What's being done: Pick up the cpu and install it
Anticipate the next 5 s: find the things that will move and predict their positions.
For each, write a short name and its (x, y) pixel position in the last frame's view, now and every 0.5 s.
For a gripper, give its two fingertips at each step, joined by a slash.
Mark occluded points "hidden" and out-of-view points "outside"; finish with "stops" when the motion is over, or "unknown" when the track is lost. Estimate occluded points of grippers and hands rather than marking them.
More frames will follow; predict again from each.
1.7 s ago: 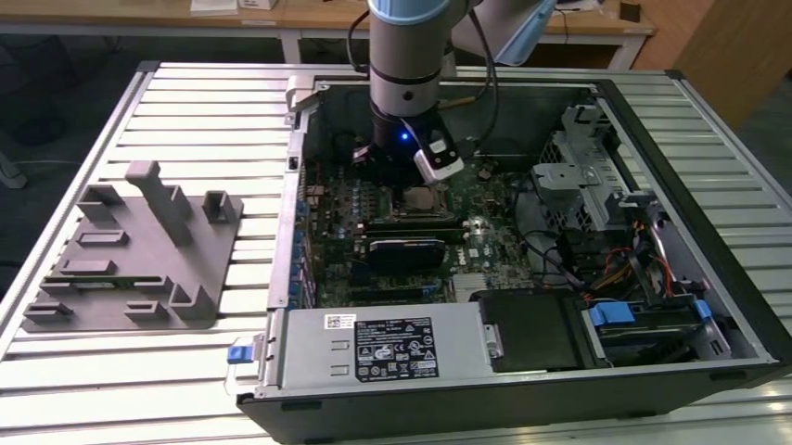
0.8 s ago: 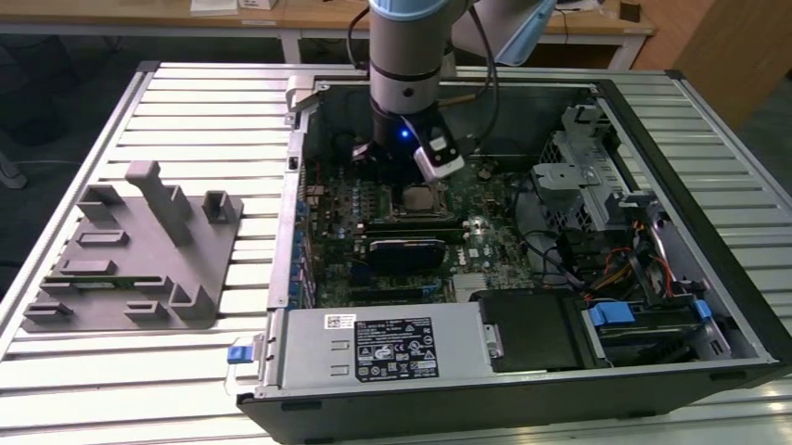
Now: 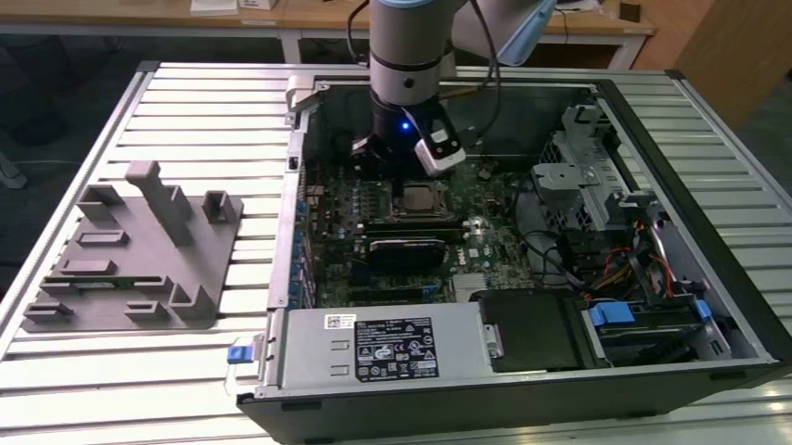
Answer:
gripper: (397, 193)/(396, 193) (397, 189)/(397, 189) (397, 184)/(397, 184) (398, 182)/(397, 182) (398, 182)/(398, 182) (406, 182)/(405, 182) (416, 182)/(416, 182) (423, 181)/(422, 181) stops

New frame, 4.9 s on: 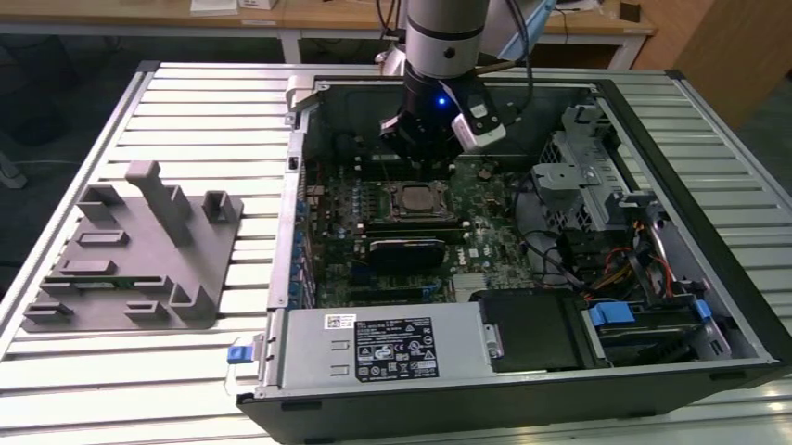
gripper: (423, 177)/(423, 177) (423, 177)/(423, 177) (421, 177)/(421, 177) (415, 177)/(414, 177) (406, 177)/(406, 177) (397, 177)/(396, 177) (387, 177)/(387, 177) (380, 178)/(379, 178) (375, 177)/(374, 177) (372, 174)/(372, 174) (371, 168)/(371, 168)

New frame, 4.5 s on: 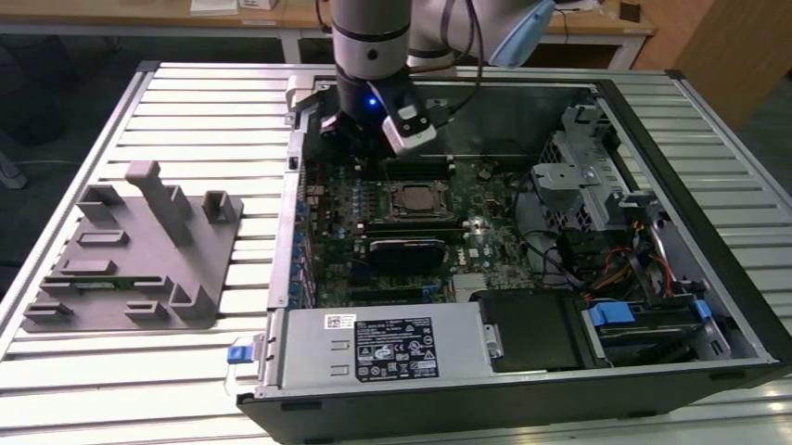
metal CPU socket lever: (380, 168) (380, 168) (380, 168) (380, 168) (381, 168) (384, 167) (391, 165) (401, 168) (412, 173) stops
gripper: (372, 174)/(372, 174) (371, 168)/(371, 168) (370, 162)/(369, 162) (369, 157)/(369, 157) (370, 156)/(369, 156) (375, 156)/(374, 156) (384, 155)/(383, 155) (390, 155)/(390, 155) stops

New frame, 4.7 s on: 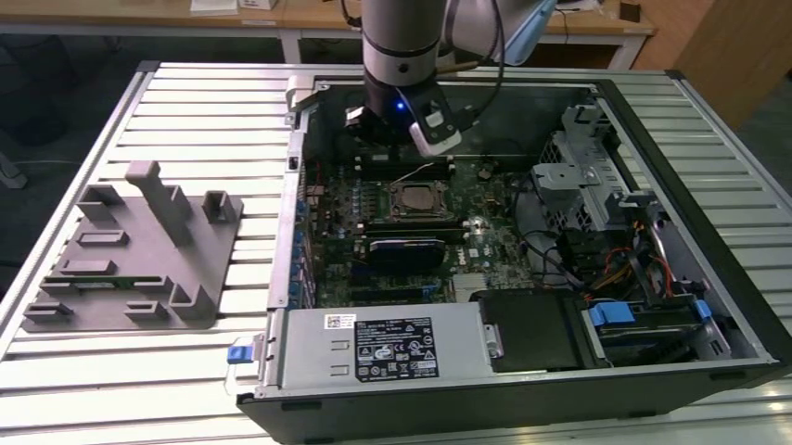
gripper: (393, 156)/(393, 156) (397, 157)/(396, 157) (400, 158)/(400, 158) (402, 160)/(401, 160) (403, 162)/(402, 162) (405, 165)/(404, 165) (409, 166)/(409, 166) (416, 166)/(415, 166) stops

